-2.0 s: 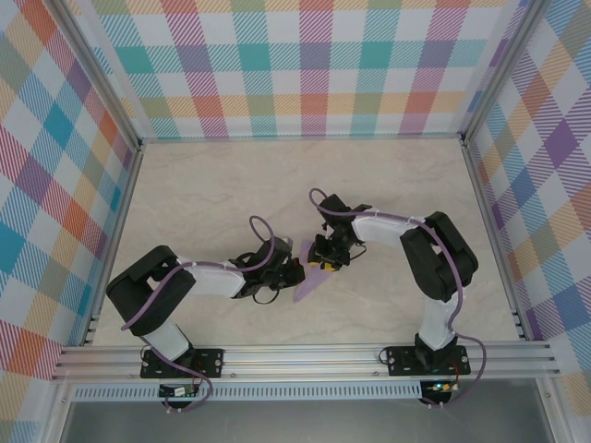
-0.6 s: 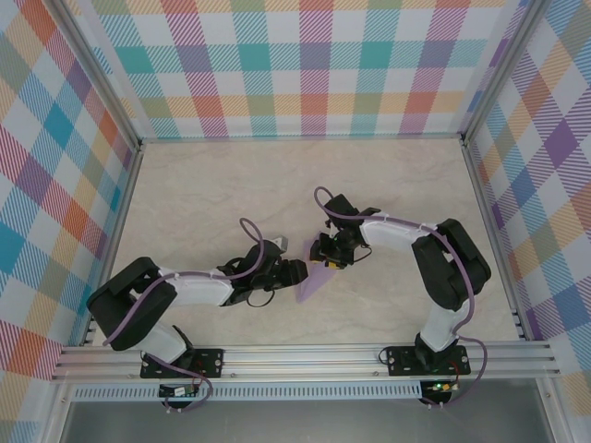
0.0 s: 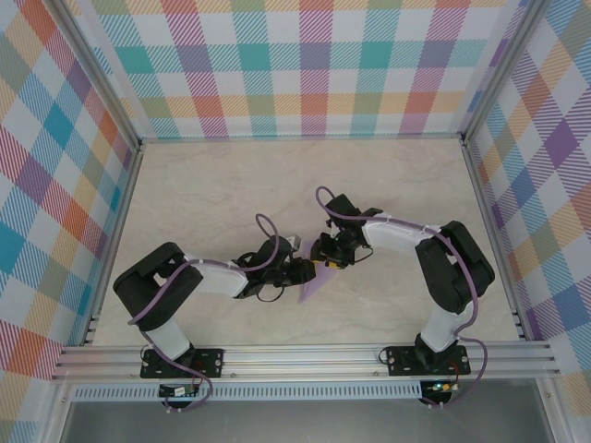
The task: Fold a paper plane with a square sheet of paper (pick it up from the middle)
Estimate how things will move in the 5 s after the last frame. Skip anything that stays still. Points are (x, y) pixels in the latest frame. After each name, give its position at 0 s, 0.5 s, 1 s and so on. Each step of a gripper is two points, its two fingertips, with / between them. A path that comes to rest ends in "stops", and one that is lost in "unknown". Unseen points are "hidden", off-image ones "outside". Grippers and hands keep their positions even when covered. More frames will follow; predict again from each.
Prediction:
robot's left gripper: (310, 272)/(315, 271) (313, 271)/(314, 271) (313, 272)/(313, 272) (305, 278)/(305, 278) (307, 280)/(307, 280) (308, 280)/(310, 281) (299, 277)/(309, 280) (291, 277)/(303, 278) (300, 284)/(308, 284) (307, 285)/(308, 285) (313, 285)/(313, 285)

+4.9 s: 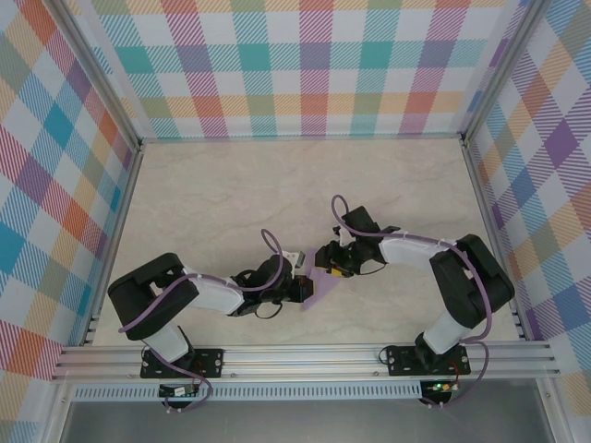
robot's left gripper: (313, 286)/(313, 286) (314, 283)/(314, 283) (312, 284)/(316, 284) (302, 278)/(308, 277) (311, 283)/(312, 283) stops

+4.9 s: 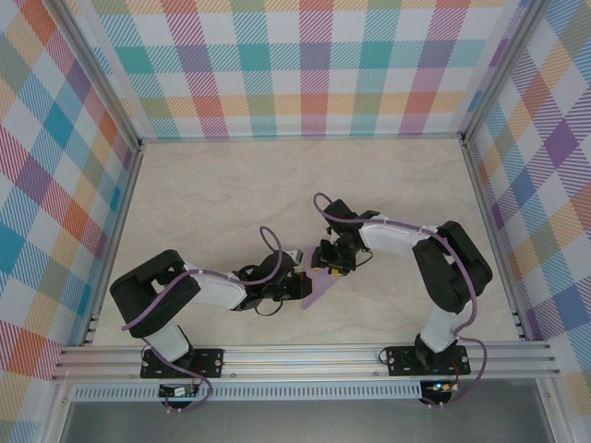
robot's right gripper: (316, 268)/(329, 271) (316, 266)/(318, 266) (314, 275)/(315, 275) (320, 263)/(321, 263) (327, 241)/(329, 241) (318, 261)/(319, 261) (332, 239)/(333, 240) (319, 254)/(320, 255) (313, 268)/(314, 268) (333, 245)/(335, 245) (312, 261)/(312, 261)

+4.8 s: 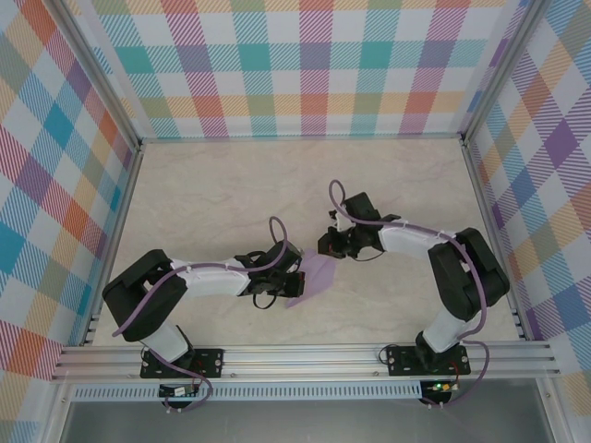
robot's left gripper: (299, 287)/(299, 287) (299, 287)/(299, 287) (304, 278)/(306, 277) (297, 290)/(299, 289) (295, 294)/(298, 292) (295, 295)/(299, 293) (293, 300)/(297, 299) (293, 304)/(297, 302) (284, 313)/(287, 312) (295, 291)/(295, 291) (295, 297)/(295, 297)
robot's right gripper: (318, 251)/(319, 251) (311, 267)/(311, 267) stops

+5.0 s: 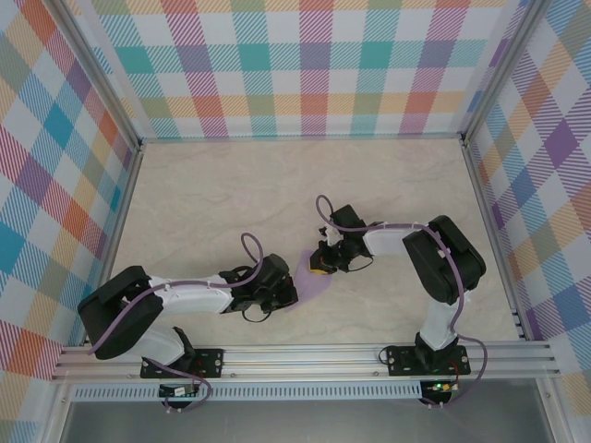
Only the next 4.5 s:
robot's left gripper: (295, 297)/(295, 297) (294, 299)/(294, 299) (294, 299)/(294, 299) (293, 297)/(293, 297) (292, 298)/(292, 298) (290, 299)/(290, 299) (281, 290)/(281, 290) (283, 279)/(283, 279) (290, 277)/(290, 277) (290, 289)/(290, 289)
robot's right gripper: (311, 269)/(311, 269) (310, 266)/(311, 266) (299, 281)/(300, 281) (300, 286)/(300, 286) (301, 284)/(301, 284) (324, 257)/(324, 257) (333, 235)/(333, 235) (303, 265)/(303, 265) (299, 276)/(299, 276) (300, 277)/(300, 277)

